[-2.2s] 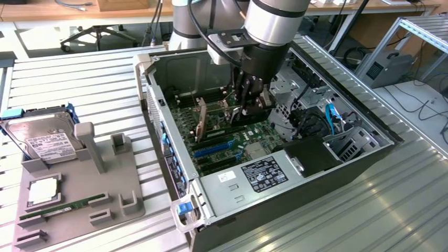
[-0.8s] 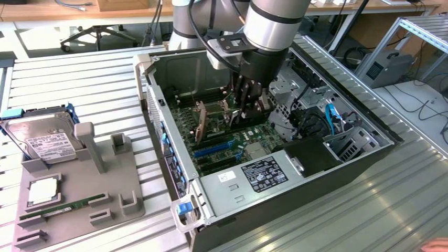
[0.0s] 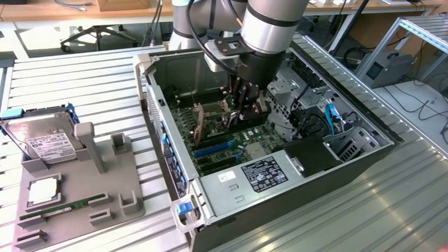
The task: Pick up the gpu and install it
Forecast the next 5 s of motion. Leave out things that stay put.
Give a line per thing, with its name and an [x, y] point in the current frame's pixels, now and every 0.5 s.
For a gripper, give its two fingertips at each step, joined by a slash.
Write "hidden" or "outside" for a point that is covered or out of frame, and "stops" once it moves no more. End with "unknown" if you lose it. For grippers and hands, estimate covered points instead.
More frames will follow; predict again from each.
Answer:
black graphics card with metal bracket: [233, 122] [233, 123] [232, 123] [231, 124] [230, 124] [230, 125] [228, 126] [227, 127] [226, 128] stops
gripper: [235, 115]/[239, 121] [235, 115]/[238, 121] [235, 116]/[238, 122] [234, 116]/[237, 122] [233, 117]/[236, 123] [232, 117]/[235, 123] [231, 119]/[234, 125] [230, 120]/[233, 126] [229, 121]/[232, 127] stops

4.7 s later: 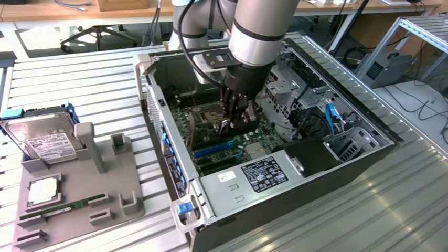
black graphics card with metal bracket: [225, 130] [224, 131] [223, 132] [222, 133] [222, 134] [221, 135] [221, 135] stops
gripper: [227, 122]/[230, 128] [226, 123]/[229, 129] [225, 125]/[228, 131] [224, 126]/[227, 132] [224, 127]/[227, 133] [224, 127]/[227, 133] [223, 128]/[226, 134] stops

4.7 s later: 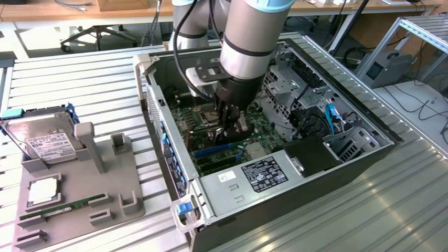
gripper: [221, 130]/[224, 136] [220, 131]/[223, 137] [219, 132]/[222, 138] [218, 133]/[221, 139] [217, 134]/[220, 140] [215, 134]/[218, 140] stops

